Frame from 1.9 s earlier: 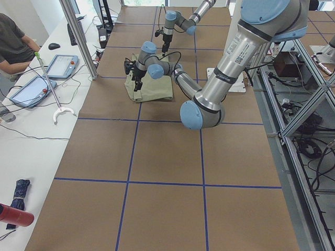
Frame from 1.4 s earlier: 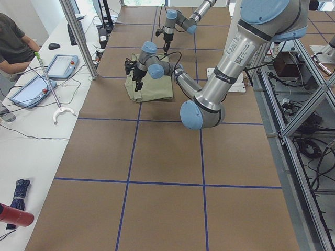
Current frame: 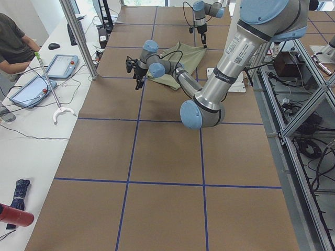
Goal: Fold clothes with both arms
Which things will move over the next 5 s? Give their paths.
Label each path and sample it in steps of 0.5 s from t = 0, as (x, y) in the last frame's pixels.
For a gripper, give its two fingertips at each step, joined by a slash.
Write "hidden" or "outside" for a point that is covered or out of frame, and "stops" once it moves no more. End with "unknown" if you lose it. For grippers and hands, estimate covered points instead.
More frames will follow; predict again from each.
olive green shirt: (176, 65) (178, 65) (180, 64) (181, 64) (181, 64) (181, 64) (180, 64) (179, 64) (179, 64) (172, 68) (164, 72)
robot's left gripper: (137, 89)/(135, 79) (139, 88)/(137, 78) (151, 87)/(149, 77) (175, 84)/(171, 75) (183, 88)/(177, 79) (180, 89)/(174, 81) (178, 89)/(174, 84) (177, 87)/(176, 86) (171, 85)/(171, 84) (152, 88)/(152, 87) (132, 89)/(131, 88)
robot's right gripper: (205, 49)/(205, 49) (216, 49)/(216, 47) (199, 44)/(201, 41) (184, 37)/(187, 36) (183, 37)/(186, 36) (183, 37)/(186, 36) (183, 37)/(186, 36) (182, 37)/(186, 36) (182, 37)/(186, 36) (181, 37)/(185, 36) (180, 39)/(183, 38)

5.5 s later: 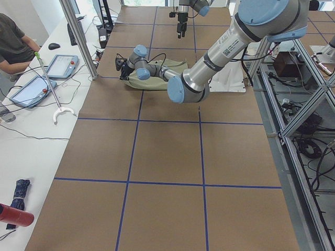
robot's left gripper: (122, 80)/(122, 79) (118, 80)/(118, 77) (116, 81)/(116, 70) (128, 81)/(128, 70) (143, 76)/(144, 64) (146, 77)/(146, 65) (146, 77)/(146, 66) (146, 78)/(146, 67) stops
robot's right gripper: (179, 39)/(183, 38) (179, 40)/(182, 39) (176, 42)/(179, 41) (177, 49)/(177, 45) (179, 57)/(178, 51) (181, 60)/(179, 54) (181, 65)/(179, 58) stops

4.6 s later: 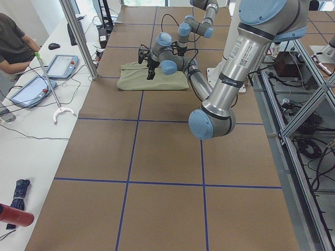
robot's right gripper: (182, 66)/(179, 58) (182, 65)/(179, 57) (181, 64)/(179, 56) (179, 60)/(177, 52) (174, 60)/(172, 53) (171, 64)/(169, 56) (171, 65)/(169, 57) (171, 64)/(168, 57) (169, 62)/(166, 54) (166, 59)/(164, 51) (162, 62)/(160, 55)

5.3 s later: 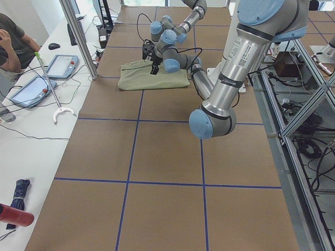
robot's right gripper: (159, 65)/(157, 58) (159, 65)/(157, 58) (159, 64)/(156, 57) (159, 64)/(157, 56) (157, 61)/(155, 54) (155, 60)/(153, 53) (152, 58)/(150, 51) (147, 61)/(145, 54) (146, 65)/(144, 58) (146, 66)/(144, 59) (144, 64)/(142, 57)

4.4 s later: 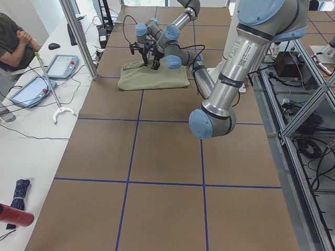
robot's right gripper: (146, 66)/(144, 59) (145, 65)/(143, 58) (142, 61)/(140, 54) (138, 59)/(136, 52) (131, 64)/(129, 56) (130, 69)/(127, 61) (129, 69)/(127, 62) (129, 69)/(127, 63) (126, 66)/(125, 60) (124, 61)/(122, 55) (128, 54)/(126, 47)

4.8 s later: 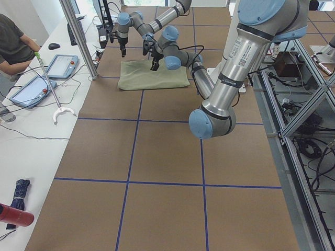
robot's left gripper: (152, 70)/(152, 57) (159, 72)/(157, 59) (180, 79)/(176, 69) (186, 86)/(181, 77) (185, 86)/(181, 79) (185, 87)/(181, 80) stops
robot's right gripper: (124, 58)/(122, 51) (137, 50)/(135, 43) (159, 46)/(158, 41) (167, 45)/(167, 40) stops

